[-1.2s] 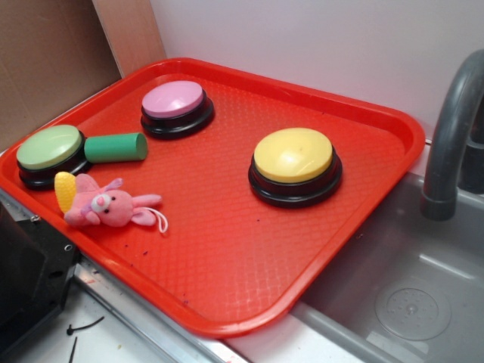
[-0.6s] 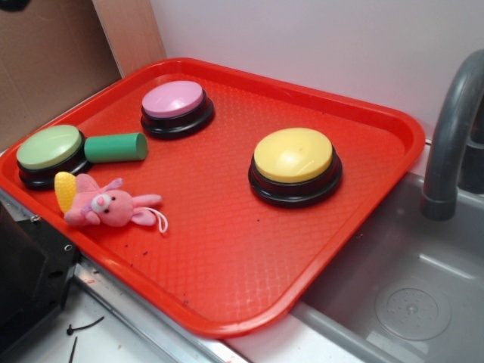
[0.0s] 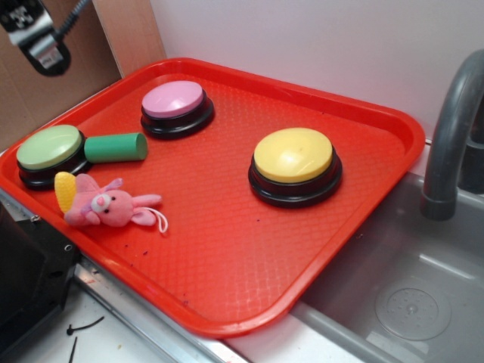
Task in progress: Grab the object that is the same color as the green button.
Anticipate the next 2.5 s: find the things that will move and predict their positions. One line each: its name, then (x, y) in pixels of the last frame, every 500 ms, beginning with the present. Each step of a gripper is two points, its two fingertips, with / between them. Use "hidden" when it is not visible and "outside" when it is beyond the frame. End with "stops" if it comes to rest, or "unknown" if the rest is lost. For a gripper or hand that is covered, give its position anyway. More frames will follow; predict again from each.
green cylinder: (116, 148) (116, 148) (116, 148) (116, 148) (115, 151) (108, 134)
robot's right gripper: (48, 26)/(67, 55) (108, 70)/(108, 105) (126, 99)/(120, 134) (131, 123)/(123, 157) (142, 144)/(132, 174) (135, 133)/(131, 158)

